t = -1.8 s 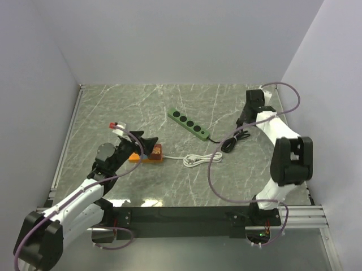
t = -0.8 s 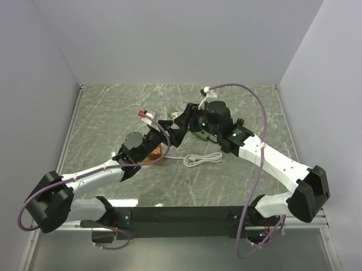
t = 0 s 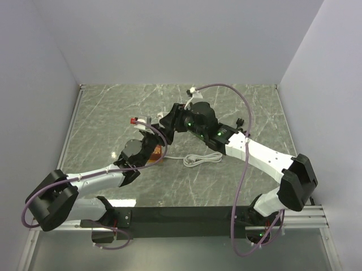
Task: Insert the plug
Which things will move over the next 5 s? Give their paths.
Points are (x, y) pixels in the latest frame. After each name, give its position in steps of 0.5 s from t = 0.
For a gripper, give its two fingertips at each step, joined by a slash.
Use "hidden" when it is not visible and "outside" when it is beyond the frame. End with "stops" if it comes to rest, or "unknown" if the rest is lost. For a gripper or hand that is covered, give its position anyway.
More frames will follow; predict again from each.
white plug adapter: (163, 117) (157, 117) (156, 116) (158, 118) (163, 121) (168, 125) (173, 131) (175, 134) (173, 133) (171, 137) (206, 171)
robot's left gripper: (164, 122)/(175, 124) (160, 119)/(171, 122) (159, 117)/(165, 118) (162, 120)/(167, 122) (160, 118)/(165, 121) (172, 128)/(175, 132) (176, 135)/(178, 138) (179, 140)/(181, 143) (177, 137)/(178, 141) (177, 136)/(179, 143) (171, 124)/(177, 134)
robot's right gripper: (160, 121)/(171, 121) (155, 120)/(165, 121) (152, 119)/(161, 119) (152, 122)/(164, 119) (169, 124)/(178, 118) (176, 134)/(179, 122) (173, 135)/(175, 124) (173, 137)/(173, 127) (172, 139)/(172, 131) (174, 140)/(173, 133) (186, 124)/(186, 124)

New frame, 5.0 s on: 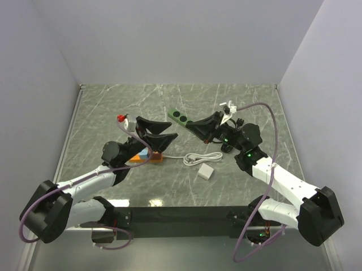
white plug adapter: (206, 172) (210, 173) (213, 174) (208, 174) (199, 174) (194, 183) (192, 185) (194, 182) (194, 174) (193, 158) (193, 155)
robot's left gripper: (171, 123)/(177, 133) (160, 117)/(173, 123) (154, 120)/(168, 126) (156, 121)/(169, 128) (170, 133)/(177, 148) (180, 157)/(176, 179) (194, 174)/(186, 194) (198, 180)/(195, 188) (199, 173)/(196, 180) (197, 153)/(196, 158) (197, 153)/(196, 159)
robot's right gripper: (187, 124)/(187, 124) (199, 140)/(207, 139) (202, 170)/(219, 169) (206, 175)/(219, 174) (189, 172)/(199, 168) (189, 184)/(193, 179) (187, 185)/(189, 181) (189, 184)/(190, 181) (199, 162)/(203, 150) (197, 164)/(205, 150) (192, 164)/(199, 149)

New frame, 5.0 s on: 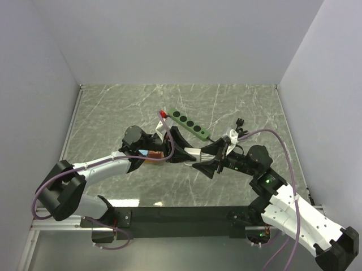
white plug adapter: (193, 155) (192, 153) (201, 128) hidden (199, 128) (200, 128) hidden hidden (196, 130) stops
robot's left gripper: (197, 153)/(196, 158) (197, 152)/(196, 158) (182, 126)/(188, 140) (165, 108)/(179, 112) (165, 109)/(179, 111) (165, 111)/(179, 113) (164, 110)/(179, 112) (163, 112)/(177, 114) stops
robot's right gripper: (192, 164)/(199, 149) (191, 160)/(193, 154) (199, 136)/(204, 133) (195, 126)/(201, 125) (196, 128)/(202, 128) (197, 126)/(203, 127) (198, 126)/(203, 129) (190, 123)/(195, 126) (193, 129)/(199, 132) stops

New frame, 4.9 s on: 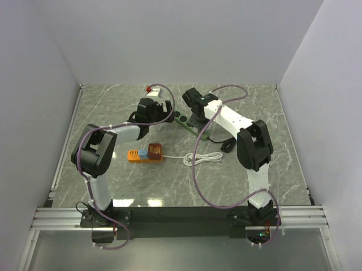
white plug adapter: (196, 128) (196, 129) (196, 130) (196, 129) (200, 129) hidden hidden hidden hidden (190, 142) (189, 128)
green power strip: (189, 124) (189, 124) (189, 124) (189, 124) (189, 124) (189, 124) (189, 124) (189, 124) (186, 128) (184, 132) (183, 132)
robot's left gripper: (161, 112)/(175, 113) (161, 112)/(175, 113) (161, 112)/(175, 113) (161, 112)/(175, 114) (160, 112)/(174, 113) (160, 114)/(174, 116) (164, 116)/(177, 117) (169, 121)/(181, 122) (175, 119)/(186, 119) (183, 120)/(194, 123) (166, 112)/(177, 115)
robot's right gripper: (195, 127)/(200, 130) (194, 128)/(199, 131) (193, 130)/(198, 133) (193, 129)/(198, 132) (196, 128)/(201, 131) (205, 128)/(211, 130) (210, 121)/(215, 121) (205, 126)/(210, 125) (195, 138)/(201, 137) (191, 148)/(196, 147) (194, 130)/(198, 126)

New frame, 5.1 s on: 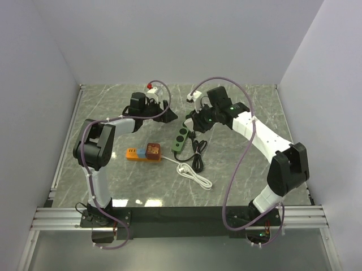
white plug adapter: (189, 124) (186, 133) (187, 134) (187, 135) (185, 136) stops
robot's left gripper: (167, 114)/(177, 117) (167, 119)/(177, 121) (167, 120)/(177, 122) (166, 120)/(176, 122) (166, 120)/(176, 122) (166, 120)/(176, 122) (166, 120)/(175, 122) (165, 120)/(175, 122) (165, 121)/(175, 122) (164, 122)/(174, 124) (161, 122)/(171, 123)
robot's right gripper: (194, 129)/(197, 125) (190, 137)/(193, 133) (192, 140)/(194, 135) (191, 140)/(194, 135) (190, 140)/(192, 135) stops

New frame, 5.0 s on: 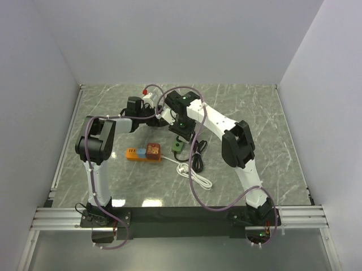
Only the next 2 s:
green power strip: (183, 132) (182, 132) (180, 132) (176, 132) (176, 132)
robot's left gripper: (161, 122)/(171, 123) (161, 122)/(171, 123) (161, 122)/(170, 122) (158, 120)/(168, 120) (127, 99)/(143, 95)
robot's right gripper: (188, 141)/(190, 136) (186, 141)/(188, 136) (184, 141)/(186, 136) (169, 135)/(176, 121) (206, 123)/(222, 116)

